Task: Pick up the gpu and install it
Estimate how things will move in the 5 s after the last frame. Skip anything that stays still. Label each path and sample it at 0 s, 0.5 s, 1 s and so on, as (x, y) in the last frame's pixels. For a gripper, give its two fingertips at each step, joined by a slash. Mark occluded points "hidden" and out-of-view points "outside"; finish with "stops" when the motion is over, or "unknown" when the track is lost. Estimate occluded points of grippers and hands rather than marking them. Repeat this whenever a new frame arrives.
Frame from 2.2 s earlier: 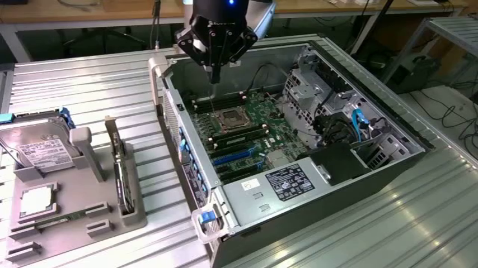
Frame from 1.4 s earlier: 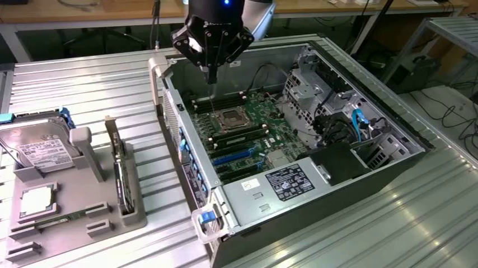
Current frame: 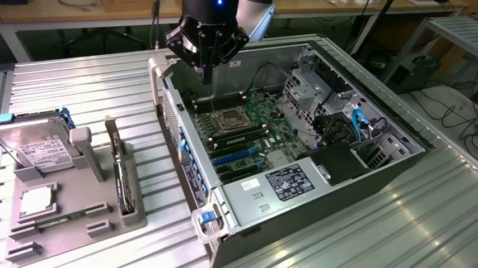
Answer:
gripper: (207, 83)/(207, 83) (205, 83)/(204, 83) (203, 83)/(202, 83) (201, 83)/(201, 84) (199, 84)/(199, 84) (198, 84)/(197, 84) (196, 84)/(195, 84) (194, 85)/(193, 85) (192, 85)/(191, 85) (190, 85)/(189, 85) (188, 86)/(187, 86)

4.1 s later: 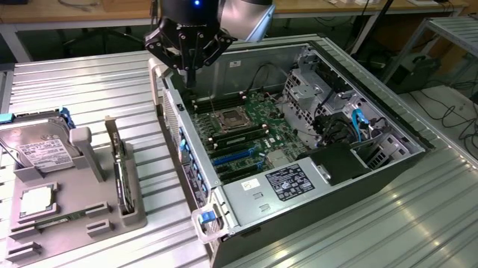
gripper: (191, 85)/(191, 85) (189, 85)/(189, 86) (187, 86)/(187, 86) (185, 86)/(185, 86) (182, 87)/(182, 87) (180, 87)/(180, 87) (178, 87)/(178, 87) (176, 88)/(176, 88) (174, 88)/(173, 88) (171, 89)/(171, 89) (169, 89)/(169, 89)

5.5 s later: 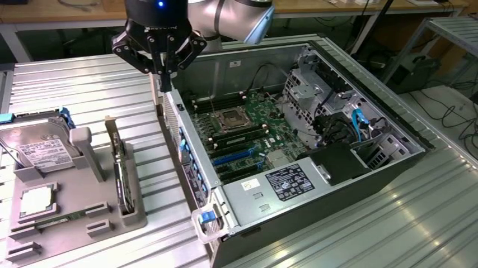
gripper: (167, 89)/(166, 90) (164, 90)/(164, 90) (160, 91)/(160, 91) (156, 92)/(155, 92) (151, 93)/(150, 93) (147, 94)/(146, 94) (143, 95)/(142, 95) (139, 96)/(139, 96) (135, 97)/(135, 97) (131, 98)/(130, 98) (125, 99)/(125, 99)

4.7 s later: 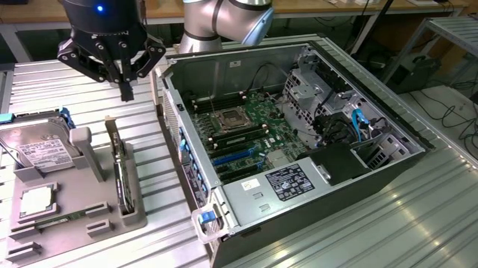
gripper: (129, 98)/(128, 98) (123, 100)/(122, 100) (117, 101)/(117, 101) (112, 103)/(111, 103) (106, 104)/(105, 104) (101, 105)/(100, 105) (96, 106)/(96, 106) (96, 106)/(95, 106) (96, 106)/(95, 106) (96, 106)/(95, 106) (101, 106)/(90, 107)

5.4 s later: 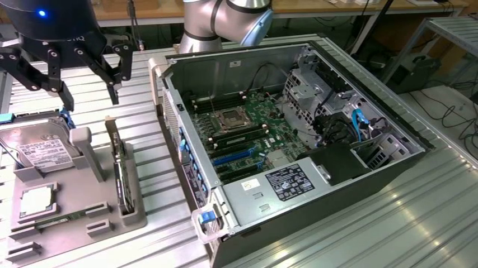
gripper: (112, 103)/(77, 108) (115, 102)/(73, 108) (115, 103)/(73, 109) (115, 107)/(73, 113) (116, 110)/(74, 116) (117, 115)/(76, 121) (118, 121)/(78, 127) (119, 129)/(80, 135) (120, 135)/(80, 142) (121, 140)/(82, 147) (123, 142)/(84, 150)

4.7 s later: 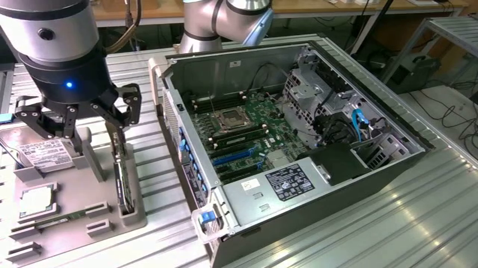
gripper: (122, 140)/(83, 148) (123, 143)/(85, 151) (124, 145)/(86, 153) (124, 147)/(87, 156) (125, 149)/(88, 158) (125, 151)/(89, 159) (126, 153)/(90, 162) (127, 155)/(91, 164) (127, 157)/(92, 165) stops

